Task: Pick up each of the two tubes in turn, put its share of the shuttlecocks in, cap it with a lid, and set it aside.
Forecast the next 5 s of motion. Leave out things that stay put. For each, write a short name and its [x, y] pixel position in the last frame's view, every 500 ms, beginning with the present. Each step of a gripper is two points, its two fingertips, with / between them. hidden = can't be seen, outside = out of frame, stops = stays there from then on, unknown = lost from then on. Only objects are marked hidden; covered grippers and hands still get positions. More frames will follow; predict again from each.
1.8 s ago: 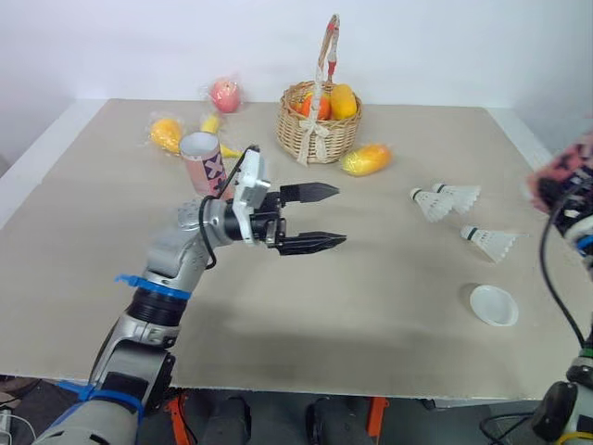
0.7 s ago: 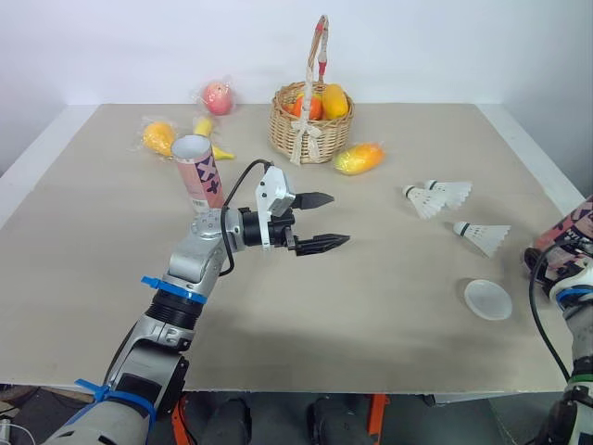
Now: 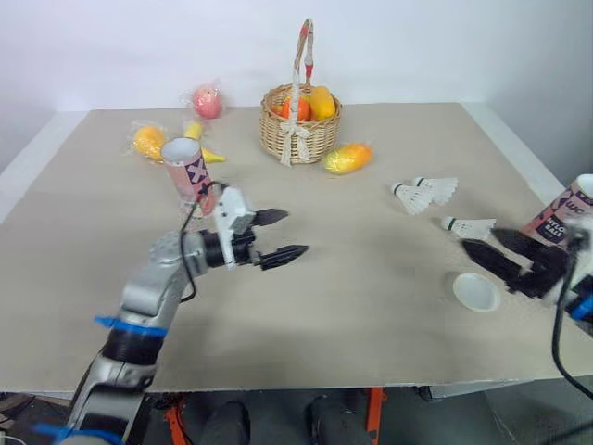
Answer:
pink shuttlecock tube: [562, 217] [576, 243] [574, 241] stops
pink shuttlecock tube: [189, 177] [212, 172] [209, 172] [209, 171] [214, 170] [219, 169] [216, 168] [256, 208] [251, 229] [246, 249] [248, 249]
white shuttlecock: [411, 197] [435, 204] [432, 203] stops
white shuttlecock: [470, 229] [494, 242] [490, 241] [492, 241] [493, 241] [493, 241] [493, 241] [488, 239] stops
white shuttlecock: [437, 188] [461, 197] [459, 196] [460, 196] [460, 195] [461, 195] [461, 195] [457, 195] stops
round white plastic lid: [476, 291] [496, 306] [494, 305] [495, 305] [495, 305] [496, 305] [496, 305] [492, 302] stops
left gripper: [289, 213]/[309, 247] [160, 238]/[198, 247] [173, 206]/[208, 213] [192, 184]/[223, 196] [201, 181]/[233, 192] [209, 178]/[242, 189] [204, 175]/[235, 185] [253, 208]/[256, 238] [247, 225]/[248, 257] [241, 243]/[240, 275] [243, 244]/[242, 276]
right gripper: [461, 241]/[490, 230] [346, 248]/[361, 221] [341, 259]/[359, 226] [336, 252]/[356, 217] [340, 250]/[361, 214] [344, 248]/[365, 211] [345, 248]/[366, 212] [403, 265]/[427, 232] [404, 261]/[431, 231] [405, 258]/[435, 231] [419, 245]/[455, 226]

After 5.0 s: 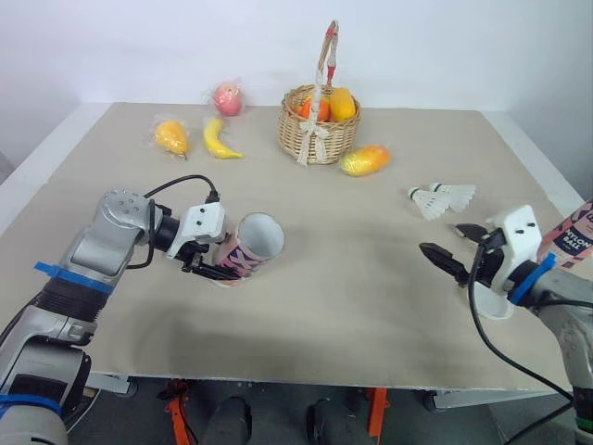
pink shuttlecock tube: [248, 249] [247, 250] [247, 251] [246, 252] [243, 252] [239, 251] [240, 252] [243, 252] [248, 253] [257, 255] [265, 257]
white shuttlecock: [429, 202] [427, 200] [417, 198] [406, 195] [366, 201] [319, 209] [290, 216] [274, 222] [265, 229] [267, 240] [269, 250]
left gripper: [243, 244]/[242, 276] [242, 245]/[242, 277] [241, 246]/[241, 278] [240, 246]/[239, 280] [239, 247]/[239, 280] [238, 247]/[238, 281] [239, 248]/[239, 281] [242, 248]/[242, 282] [246, 249]/[246, 283] [254, 251]/[253, 285] [262, 253]/[260, 286]
right gripper: [419, 245]/[455, 226] [412, 210]/[446, 202] [406, 207]/[431, 202] [400, 204]/[415, 201] [367, 213]/[378, 208] [327, 224]/[336, 216] [304, 230]/[311, 221] [292, 233]/[297, 224] [319, 235]/[329, 224] [407, 234]/[429, 221] [494, 234]/[528, 218]

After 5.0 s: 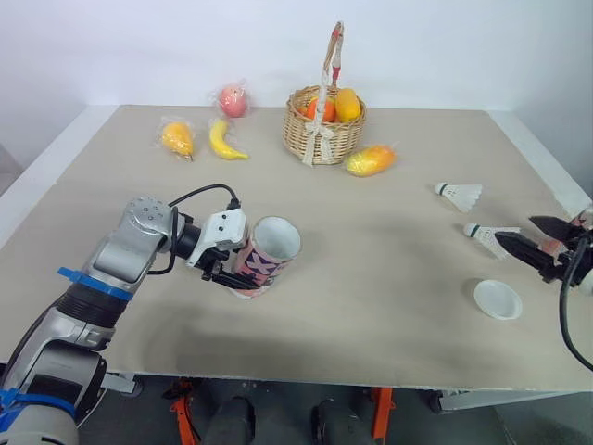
pink shuttlecock tube: [578, 237] [576, 237] [574, 236] hidden [574, 235] hidden hidden [570, 229] stops
white shuttlecock: [493, 239] [486, 235] [480, 231] [349, 224] [289, 230] [270, 241] [266, 244] [263, 245] stops
white shuttlecock: [461, 195] [459, 194] [458, 193] [458, 193] hidden hidden hidden [452, 191] [448, 192] [441, 192] [422, 195]
right gripper: [494, 234]/[528, 218] [484, 236]/[509, 227] [473, 238]/[489, 236] [355, 239]/[366, 230] [301, 244]/[308, 225] [336, 206]/[343, 169] [387, 201]/[402, 175] [437, 207]/[462, 200] [429, 208]/[456, 204] [413, 207]/[437, 203] [413, 210]/[422, 206]

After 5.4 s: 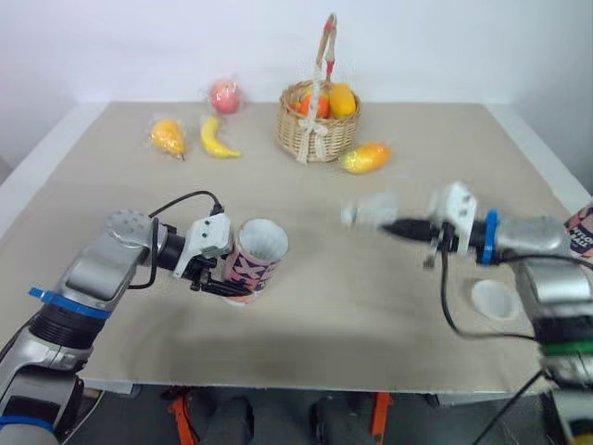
pink shuttlecock tube: [574, 235] [569, 228] [571, 231] hidden hidden hidden [569, 232] hidden [570, 230] [568, 223] [565, 219]
pink shuttlecock tube: [254, 262] [254, 263] [256, 263] [256, 263] [263, 257] [270, 251] [277, 247] [288, 255] [308, 269] stops
white shuttlecock: [370, 212] [305, 204] [280, 221] [263, 244] hidden hidden hidden [294, 234] [309, 251] stops
round white plastic lid: [495, 299] [487, 293] [489, 295] [489, 295] hidden hidden hidden [497, 298] [490, 292] [488, 289] [486, 287]
left gripper: [253, 259]/[252, 293] [253, 260]/[252, 294] [254, 260]/[253, 294] [254, 260]/[253, 294] [261, 254]/[259, 287] [268, 248]/[266, 281] [275, 244]/[273, 277] [288, 252]/[288, 285] [313, 266]/[315, 301] stops
right gripper: [379, 227]/[384, 223] [322, 221]/[331, 210] [301, 233]/[304, 218] [340, 231]/[339, 178] [318, 232]/[318, 196] [295, 232]/[297, 214] [287, 229]/[289, 224] [348, 217]/[347, 212] [435, 246]/[439, 237] [473, 277]/[483, 255] [481, 283]/[489, 270]

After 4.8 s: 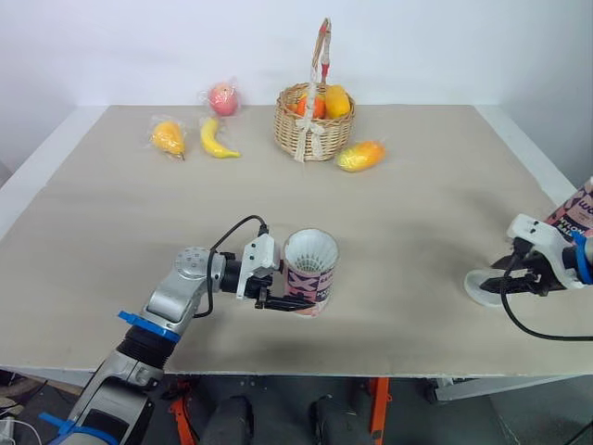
pink shuttlecock tube: [310, 273] [308, 272] [305, 272] [304, 275] [304, 275] [303, 275] stops
round white plastic lid: [487, 287] [476, 280] [417, 248] [324, 239] [310, 249] [305, 251] [305, 251] stops
left gripper: [314, 269]/[316, 304] [312, 268]/[314, 304] [311, 268]/[313, 303] [309, 273]/[308, 308] [309, 273]/[307, 308] [308, 273]/[307, 307] [307, 273]/[306, 307] stops
right gripper: [479, 286]/[490, 266] [474, 270]/[478, 266] [411, 232]/[413, 226] [311, 219]/[309, 213] [291, 234]/[288, 229] [290, 237]/[286, 231] [297, 229]/[292, 219] [307, 217]/[299, 199] [310, 215]/[302, 194] [305, 228]/[298, 213] [300, 241]/[295, 232]

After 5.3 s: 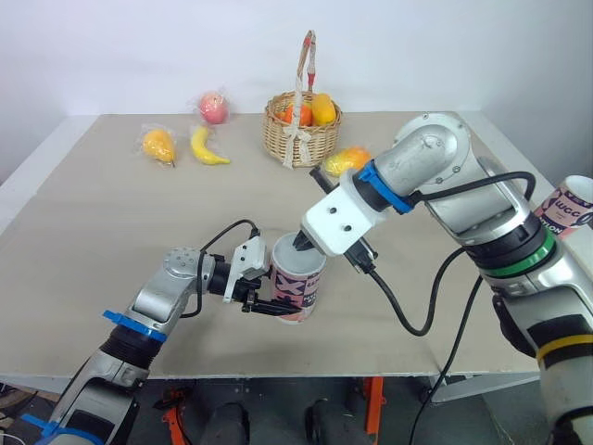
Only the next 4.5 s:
pink shuttlecock tube: [555, 218] [560, 222] [564, 224] [560, 220] [559, 220] [559, 221] [564, 225] [567, 227] [561, 220] [560, 220]
pink shuttlecock tube: [297, 277] [298, 275] [299, 272] [300, 271] [300, 271] [312, 262] [379, 218] [447, 186] [498, 200] [498, 199]
round white plastic lid: [299, 253] [299, 251] [299, 249] [301, 248] [302, 249] [314, 239] [389, 189] [464, 153] [525, 170] [524, 170]
left gripper: [303, 275]/[302, 311] [303, 271]/[305, 310] [301, 268]/[305, 310] [282, 260]/[283, 304] [231, 231]/[241, 276] [238, 230]/[249, 278] [272, 218]/[284, 263] [305, 207]/[318, 248] [318, 204]/[338, 239] [302, 221]/[322, 253]
right gripper: [297, 249]/[293, 244] [335, 235]/[332, 229] [366, 237]/[366, 224] [366, 295]/[368, 254] [321, 305]/[327, 264] [302, 296]/[315, 256] [361, 244]/[386, 219] [419, 204]/[454, 192] [464, 219]/[499, 212] [456, 244]/[494, 247]

